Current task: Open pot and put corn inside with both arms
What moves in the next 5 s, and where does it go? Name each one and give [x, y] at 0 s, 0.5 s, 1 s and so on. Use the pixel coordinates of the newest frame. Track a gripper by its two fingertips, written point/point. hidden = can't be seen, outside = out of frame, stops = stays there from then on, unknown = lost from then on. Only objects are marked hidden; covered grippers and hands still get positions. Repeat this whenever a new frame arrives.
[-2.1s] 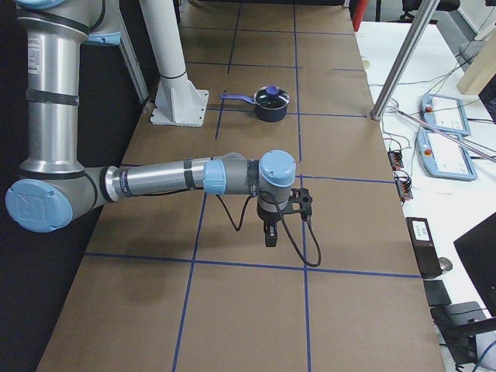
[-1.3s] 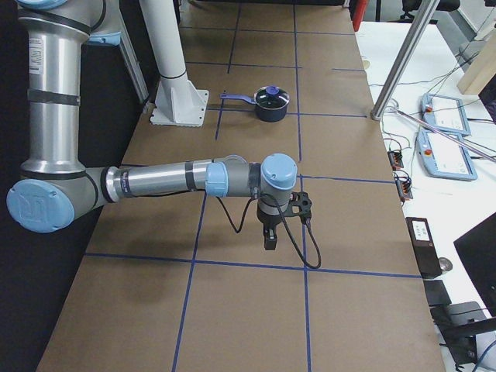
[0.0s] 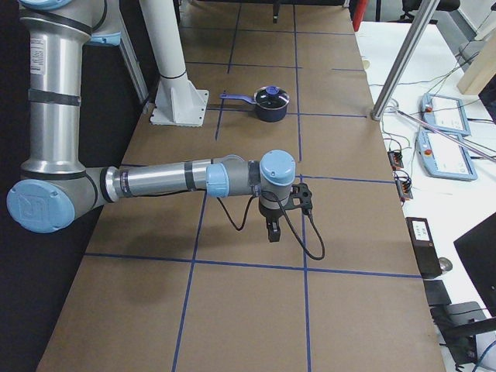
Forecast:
glass lid with blue knob: [271, 96] [271, 96] [271, 96] [271, 96] [271, 96] [271, 96] [272, 96] [272, 95] [272, 89] [271, 74] [268, 68]
robot's left gripper: [268, 24]/[267, 29] [261, 50]/[259, 58] [269, 66]/[267, 76] [274, 78]/[273, 89] [272, 84]/[271, 96] [268, 88]/[267, 99] [268, 90]/[267, 101] [268, 92]/[267, 101] [268, 85]/[268, 93] [267, 68]/[266, 74] [263, 63]/[262, 69]
robot's right gripper: [268, 211]/[272, 237] [266, 212]/[270, 238] [266, 212]/[270, 238] [265, 212]/[270, 237] [265, 211]/[269, 236] [264, 211]/[268, 236] [263, 211]/[268, 236] [263, 211]/[268, 235] [263, 211]/[268, 236] [264, 202]/[269, 226] [267, 193]/[272, 215]

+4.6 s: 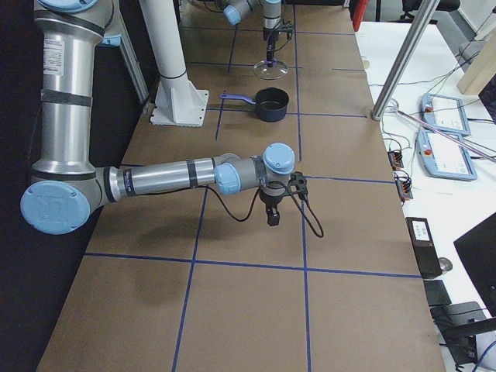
yellow corn cob: hidden hidden hidden hidden [244, 174] [244, 174] [244, 174] [244, 175] [246, 169] [256, 130] [266, 102]
robot's left gripper: [266, 65]/[265, 71] [263, 63]/[261, 70] [264, 69]/[263, 76] [264, 73]/[263, 80] [264, 69]/[262, 77] [263, 59]/[263, 68] [263, 58]/[263, 66] [263, 58]/[263, 66] [263, 56]/[263, 64] [262, 48]/[262, 56] [261, 46]/[261, 54]
robot's right gripper: [265, 199]/[270, 222] [267, 193]/[272, 215] [267, 192]/[272, 214] [266, 191]/[271, 213] [265, 181]/[268, 202] [258, 167]/[257, 186] [247, 163]/[244, 180] [244, 167]/[241, 182] [243, 171]/[242, 178] [251, 136]/[250, 143] [267, 95]/[265, 101]

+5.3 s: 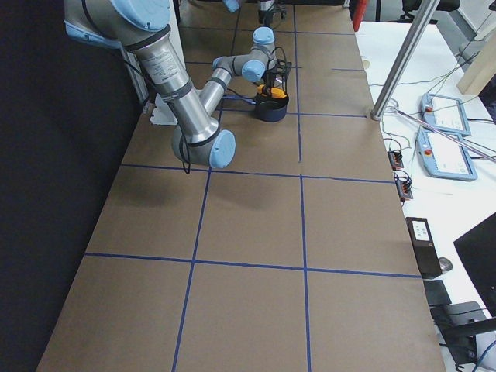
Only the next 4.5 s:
yellow corn cob: [272, 91] [274, 95] [275, 99] hidden [272, 103] stops
robot's left gripper: [261, 47]/[261, 54] [261, 47]/[261, 54] [261, 46]/[260, 54] [263, 31]/[261, 39] [271, 4]/[266, 13] outside outside/[267, 2] stops
robot's right gripper: [272, 91]/[269, 97] [270, 94]/[268, 100] [273, 90]/[268, 103] [279, 110]/[274, 126] [282, 153]/[282, 174] [273, 206]/[280, 231] [266, 226]/[273, 253] stops

